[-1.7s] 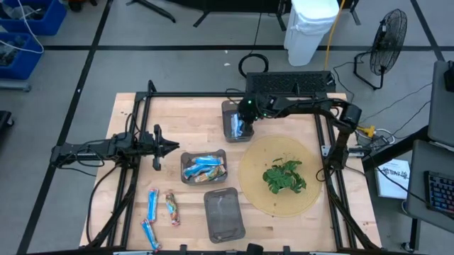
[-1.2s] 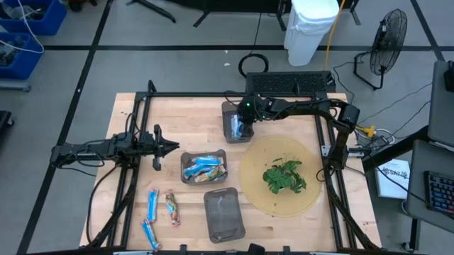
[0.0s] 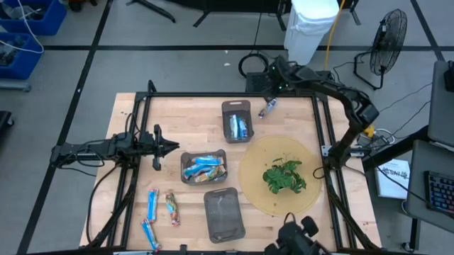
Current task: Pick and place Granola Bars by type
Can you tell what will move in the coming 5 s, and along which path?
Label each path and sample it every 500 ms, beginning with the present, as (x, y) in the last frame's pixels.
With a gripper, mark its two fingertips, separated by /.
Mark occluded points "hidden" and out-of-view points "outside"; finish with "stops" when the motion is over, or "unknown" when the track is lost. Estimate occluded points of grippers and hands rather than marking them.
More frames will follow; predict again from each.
dark blue granola bar: (267, 108) (267, 109) (267, 110) (267, 111) (266, 112) (264, 112) (263, 113) (263, 114) stops
robot's right gripper: (271, 92)/(276, 89) (269, 103)/(274, 100) (271, 105)/(276, 102) (274, 101)/(280, 98) (276, 104)/(281, 101) (271, 103)/(277, 101) (267, 102)/(273, 100) (263, 104)/(269, 102) (262, 103)/(264, 102) (260, 102)/(260, 102) (256, 104)/(261, 102)

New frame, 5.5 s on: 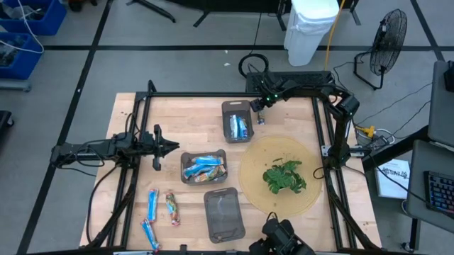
dark blue granola bar: (260, 116) (261, 116) (265, 113) (265, 111) (264, 115) (261, 128) (261, 141) (260, 157) (252, 141) (245, 128) (240, 123)
robot's right gripper: (255, 107)/(261, 104) (256, 107)/(258, 105) (257, 104)/(257, 104) (257, 92)/(258, 92) (257, 109)/(257, 109) (261, 127)/(261, 126) (257, 140)/(257, 140) (260, 163)/(260, 163) (251, 136)/(251, 136) (243, 127)/(243, 127) (242, 106)/(242, 106)

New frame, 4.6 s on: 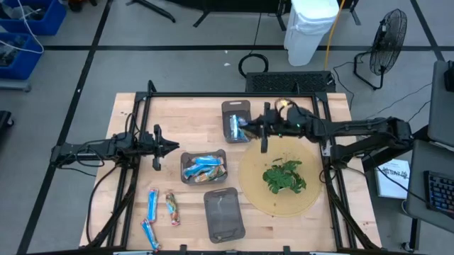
dark blue granola bar: (243, 125) (239, 122) (235, 118) (231, 115) (235, 122) stops
robot's right gripper: (243, 123)/(243, 123) (239, 106)/(239, 105) (229, 111)/(229, 111) (228, 110)/(228, 110) (238, 113)/(238, 113) (237, 114)/(238, 114) (239, 118)/(239, 118) (238, 118)/(239, 117) (234, 116)/(238, 113) (220, 128)/(221, 123) (233, 159)/(232, 153)

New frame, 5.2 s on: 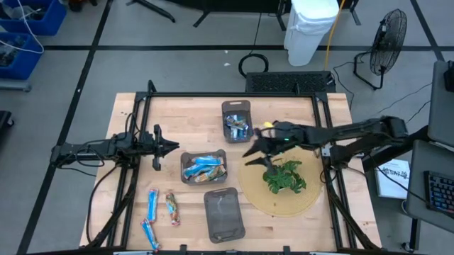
robot's left gripper: (179, 144)/(179, 146) (179, 144)/(179, 146) (179, 144)/(179, 146) (179, 144)/(179, 146) (179, 144)/(179, 146) (179, 144)/(179, 146) (179, 143)/(179, 145) (179, 143)/(179, 145) (184, 160)/(184, 161) (178, 179)/(178, 179) (160, 197)/(160, 197)
robot's right gripper: (246, 161)/(244, 155) (272, 144)/(272, 138) (283, 141)/(283, 134) (285, 142)/(285, 136) (285, 143)/(286, 137) (285, 144)/(286, 138) stops

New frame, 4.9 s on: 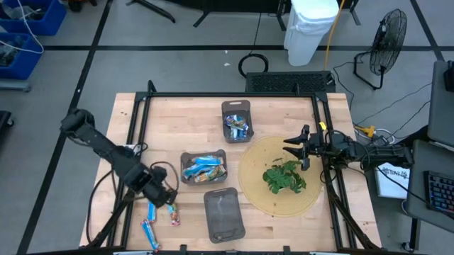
light blue granola bar: (152, 205) (152, 205) (152, 205) (151, 204) (152, 204) hidden hidden hidden (216, 194) (220, 196) (219, 199)
robot's left gripper: (161, 196)/(161, 196) (156, 200)/(157, 201) (150, 202)/(156, 203) (149, 201)/(155, 201) (150, 201)/(155, 202) (156, 196)/(156, 196) (171, 180)/(172, 180) (207, 185)/(207, 186) (222, 192)/(222, 193) (225, 196)/(225, 197) (223, 197)/(223, 198)

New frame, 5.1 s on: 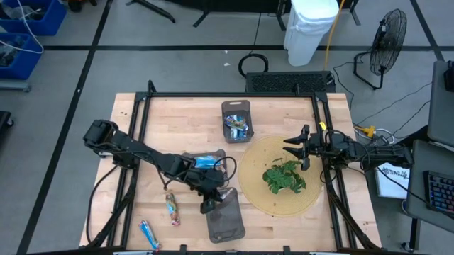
light blue granola bar: (219, 200) (221, 202) (225, 209) (226, 214) stops
robot's left gripper: (223, 199)/(223, 200) (224, 201)/(224, 204) (224, 201)/(224, 204) (220, 204)/(220, 207) (199, 216)/(200, 218) (184, 201)/(187, 202) (171, 203)/(175, 202) (169, 203)/(172, 203) (179, 196)/(182, 196) (174, 199)/(177, 200) (169, 202)/(180, 202)

